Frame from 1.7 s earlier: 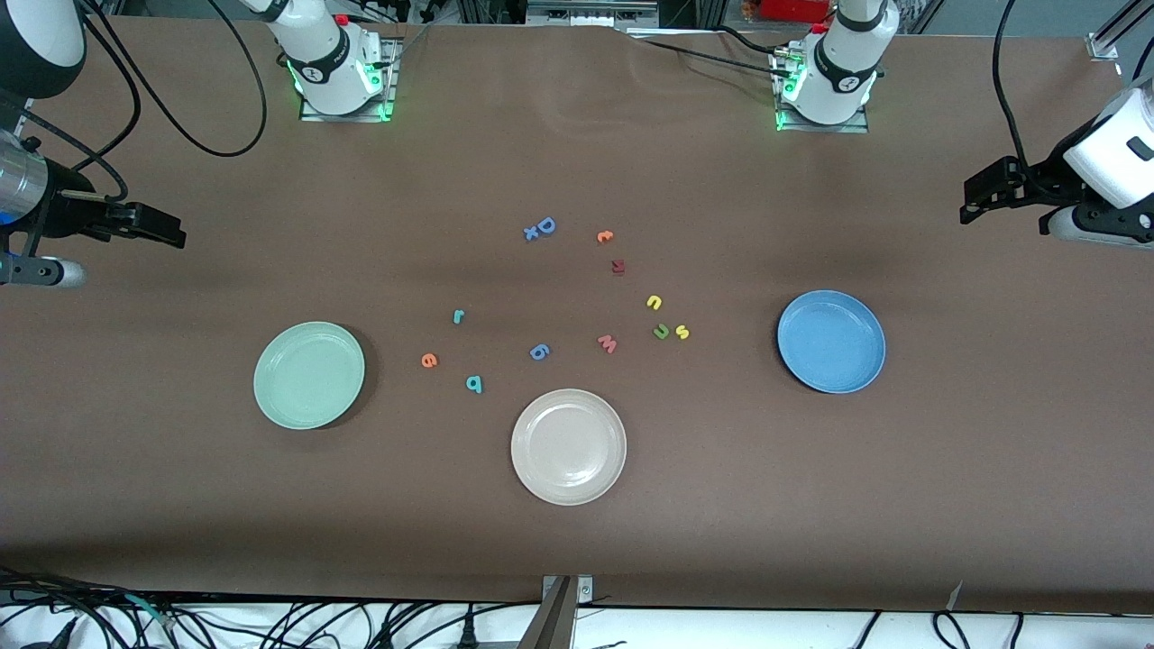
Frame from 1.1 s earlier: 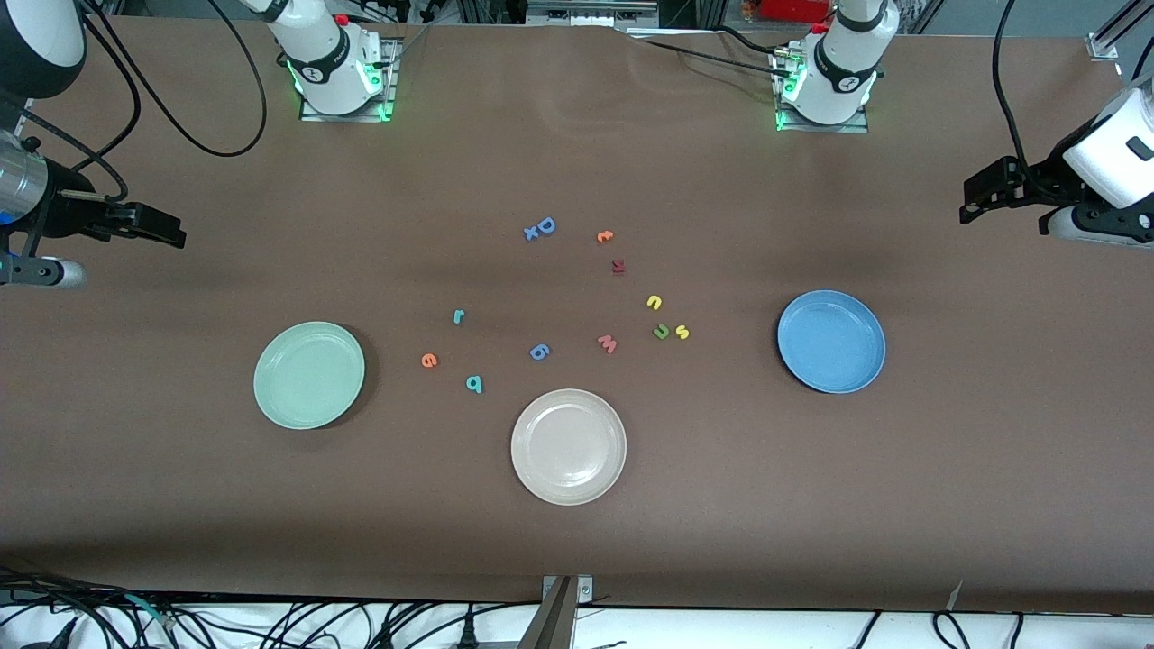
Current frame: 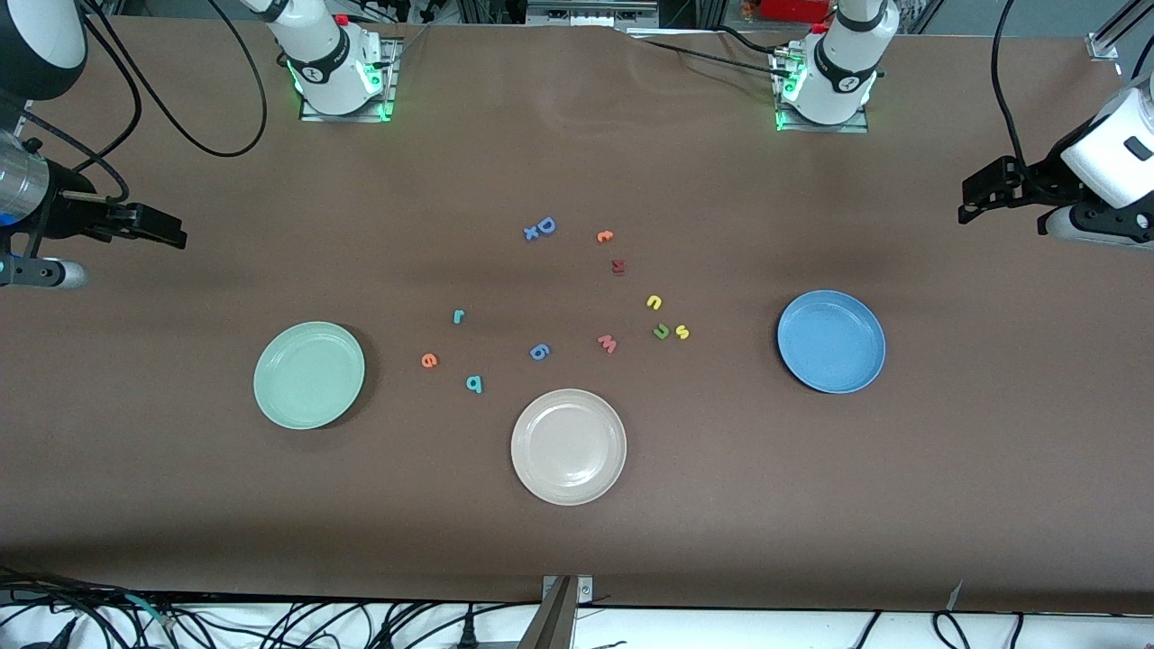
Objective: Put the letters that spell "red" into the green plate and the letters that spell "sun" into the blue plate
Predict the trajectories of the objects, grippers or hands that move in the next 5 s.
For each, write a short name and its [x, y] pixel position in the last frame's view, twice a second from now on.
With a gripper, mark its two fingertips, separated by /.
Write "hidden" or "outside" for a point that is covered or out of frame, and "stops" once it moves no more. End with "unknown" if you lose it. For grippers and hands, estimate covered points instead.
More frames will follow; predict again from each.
robot's left gripper: [963, 216]/[1035, 226] [962, 216]/[1035, 226] [962, 216]/[1034, 226] [950, 215]/[1022, 227] [928, 227]/[997, 240] [869, 261]/[931, 277] [759, 329]/[810, 350] [679, 320]/[721, 349] [672, 323]/[707, 355] [673, 313]/[703, 346] [674, 315]/[700, 346]
robot's right gripper: [115, 236]/[182, 242] [155, 263]/[220, 265] [250, 310]/[310, 309] [337, 349]/[392, 347] [378, 367]/[429, 367] [391, 369]/[438, 371] [407, 366]/[453, 367] [409, 368]/[451, 369] [413, 364]/[447, 365] [417, 365]/[439, 366] [419, 366]/[434, 367]

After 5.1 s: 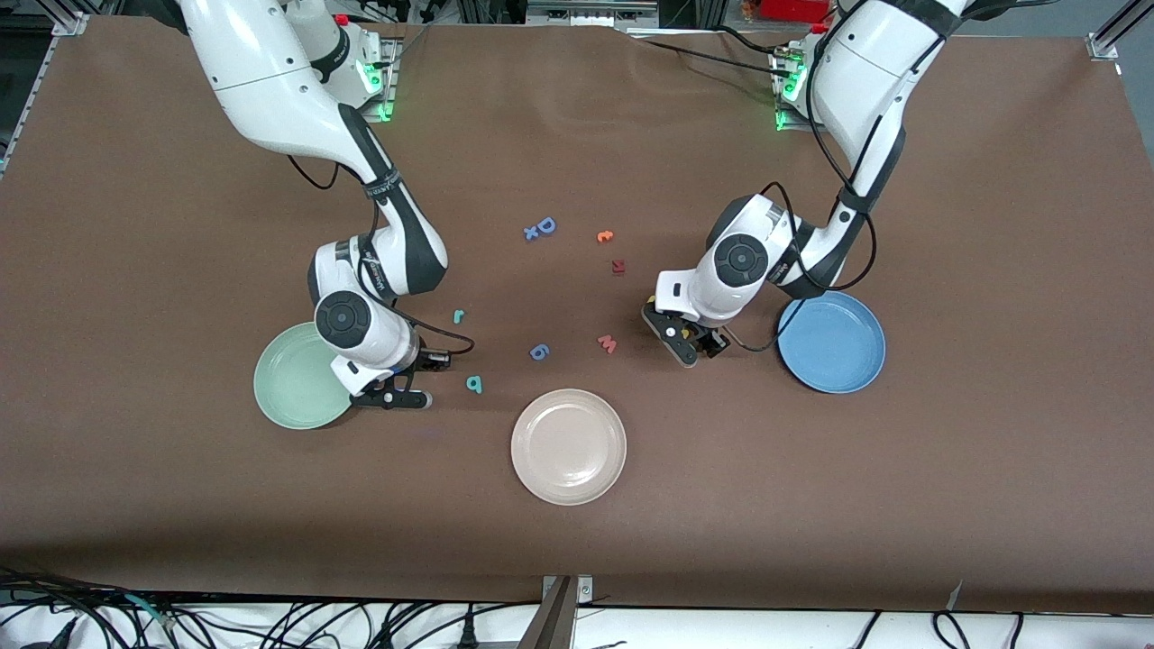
robot's left gripper: [673, 316]/[698, 346] [677, 325]/[692, 343] [686, 332]/[694, 342] [753, 346]/[763, 357] [819, 352]/[829, 362] [811, 335]/[838, 360] [749, 311]/[789, 343] [666, 292]/[706, 319] [643, 295]/[682, 318] [635, 292]/[673, 313] [642, 296]/[664, 308]
robot's right gripper: [419, 366]/[434, 367] [418, 364]/[433, 365] [366, 379]/[383, 379] [310, 390]/[333, 389] [323, 383]/[375, 385] [384, 364]/[433, 373] [404, 357]/[451, 369] [418, 354]/[463, 367] [426, 329]/[470, 341] [435, 317]/[474, 329] [441, 313]/[470, 322]

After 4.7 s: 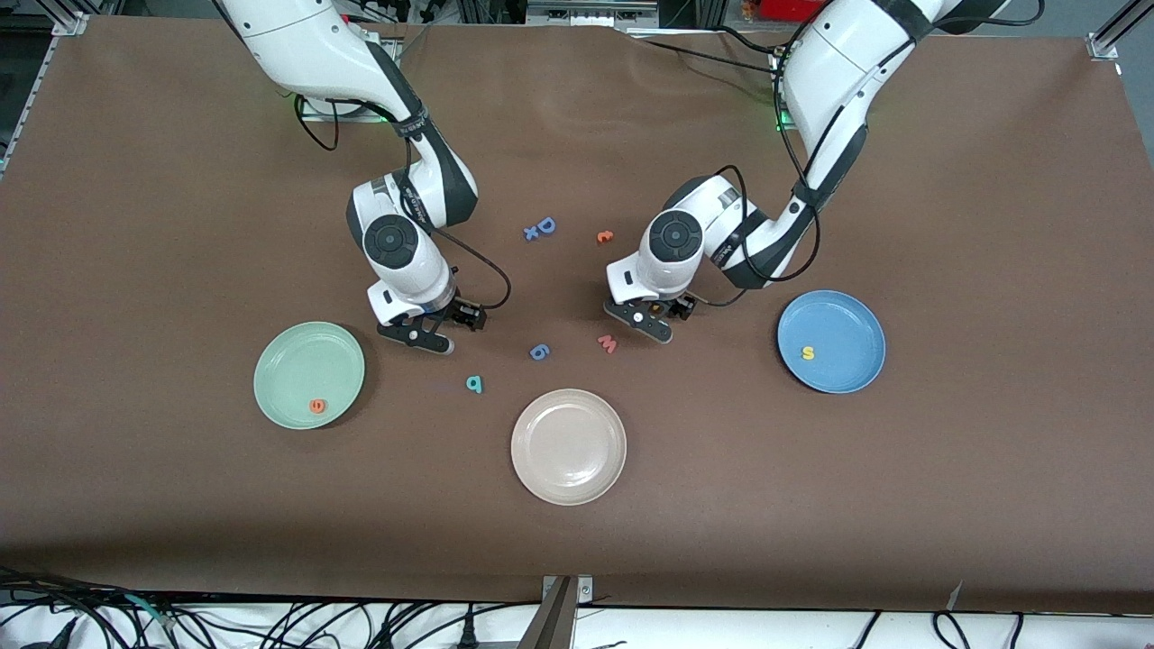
robot's left gripper: [635, 291]/[670, 311] [648, 300]/[661, 307] [670, 307]/[682, 312] [758, 323]/[770, 330] [824, 332]/[835, 340] [822, 323]/[852, 343] [765, 309]/[807, 337] [680, 315]/[727, 332] [647, 329]/[690, 342] [647, 326]/[678, 337] [649, 325]/[675, 334]
robot's right gripper: [438, 316]/[473, 326] [446, 313]/[468, 319] [454, 316]/[462, 318] [453, 316]/[461, 318] [420, 327]/[429, 329] [330, 351]/[339, 351] [295, 359]/[326, 358] [347, 356]/[397, 361] [408, 374]/[456, 381] [446, 383]/[492, 391] [457, 384]/[494, 390]

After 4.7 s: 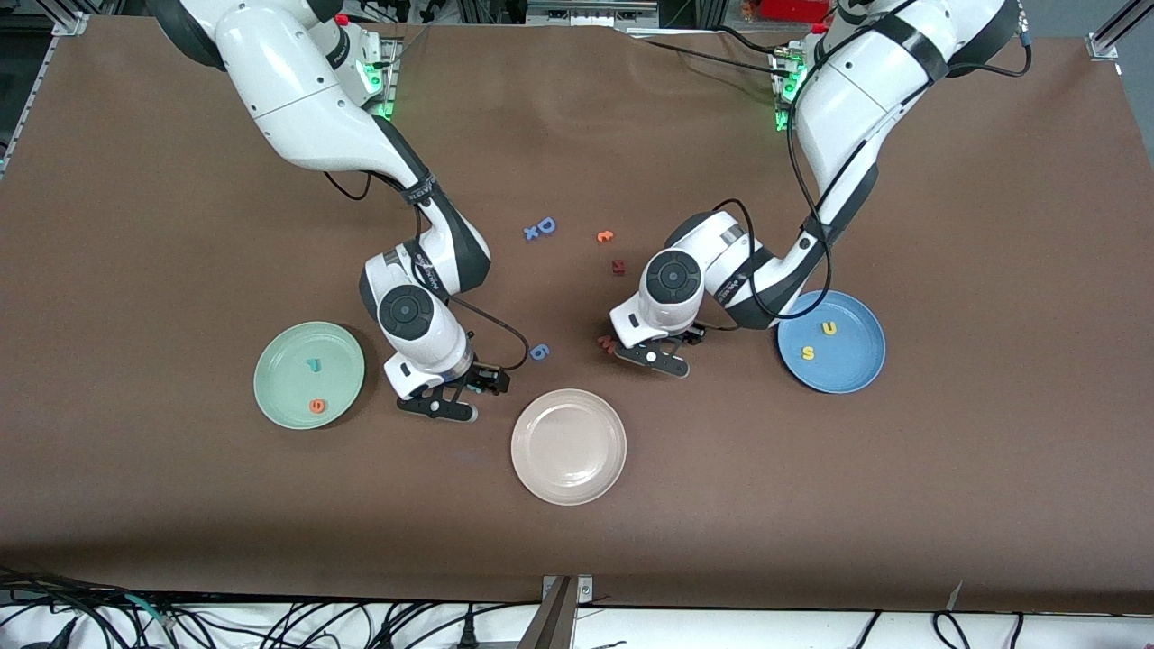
robot's left gripper: [648, 326]/[677, 336] [651, 325]/[671, 332] [659, 326]/[674, 331] [708, 329]/[723, 335] [800, 336]/[814, 345] [856, 347]/[870, 356] [845, 350]/[858, 358] [840, 344]/[882, 370] [857, 335]/[913, 358] [917, 272]/[993, 285] [952, 249]/[1031, 257]
robot's right gripper: [451, 382]/[496, 390] [464, 387]/[486, 391] [467, 388]/[482, 391] [431, 388]/[446, 390] [334, 395]/[350, 394] [286, 391]/[320, 389] [301, 368]/[354, 372] [264, 320]/[320, 326] [221, 268]/[283, 275] [198, 241]/[263, 249] [162, 227]/[228, 239]

